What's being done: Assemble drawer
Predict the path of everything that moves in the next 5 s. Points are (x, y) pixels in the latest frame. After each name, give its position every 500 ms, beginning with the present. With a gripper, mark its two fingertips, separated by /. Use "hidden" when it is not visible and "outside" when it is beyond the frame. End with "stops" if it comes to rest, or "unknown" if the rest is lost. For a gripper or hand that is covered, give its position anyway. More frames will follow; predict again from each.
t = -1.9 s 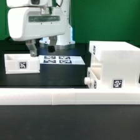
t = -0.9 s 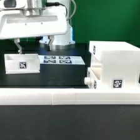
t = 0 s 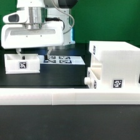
small white drawer with knob: (22, 63) (22, 63) (25, 64) (37, 62) (44, 59) (45, 60) (51, 61) (57, 60) (68, 62) (72, 63) (74, 64)
gripper: (24, 61)/(43, 60) (26, 65)/(45, 64) (35, 65)/(37, 65) (48, 65)/(49, 65) (58, 58)/(59, 58) (56, 58)/(57, 58) (54, 59)/(54, 59) (53, 60)/(53, 59) (61, 60)/(61, 60) (63, 61)/(63, 61) (67, 62)/(67, 62)

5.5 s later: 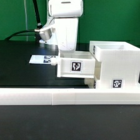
small white drawer with knob: (75, 64) (80, 66) (81, 66) (82, 66) (82, 66) (81, 66) (81, 66) (81, 66) (82, 66) (81, 66) (80, 66)
gripper: (67, 63)/(67, 63) (71, 64)/(71, 64) (71, 64)/(71, 63) (72, 64)/(72, 64) (72, 64)/(72, 64) (72, 64)/(72, 64) (71, 65)/(71, 64) (70, 65)/(70, 64) (71, 65)/(70, 64) (72, 64)/(72, 64) (71, 64)/(71, 64)

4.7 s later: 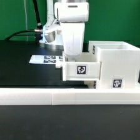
small white drawer with knob: (80, 66) (80, 66) (81, 66) (83, 66) (84, 66) (88, 66) (89, 66) stops
gripper: (72, 65)/(72, 64) (71, 64)/(71, 64) (70, 64)/(70, 64) (71, 65)/(71, 64) (73, 65)/(73, 64) (77, 65)/(77, 64) (77, 65)/(76, 64) (79, 56)/(78, 50) (63, 48)/(62, 43) (54, 57)/(52, 50) (57, 66)/(54, 58)

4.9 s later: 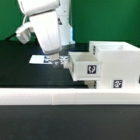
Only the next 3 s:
small white drawer with knob: (89, 66) (92, 66) (95, 66) (106, 66) (110, 66) stops
gripper: (54, 64)/(52, 57) (68, 69)/(66, 61) (72, 70)/(69, 62) (88, 71)/(83, 62) (89, 71)/(83, 63) (62, 66)/(60, 58) (62, 67)/(60, 59)

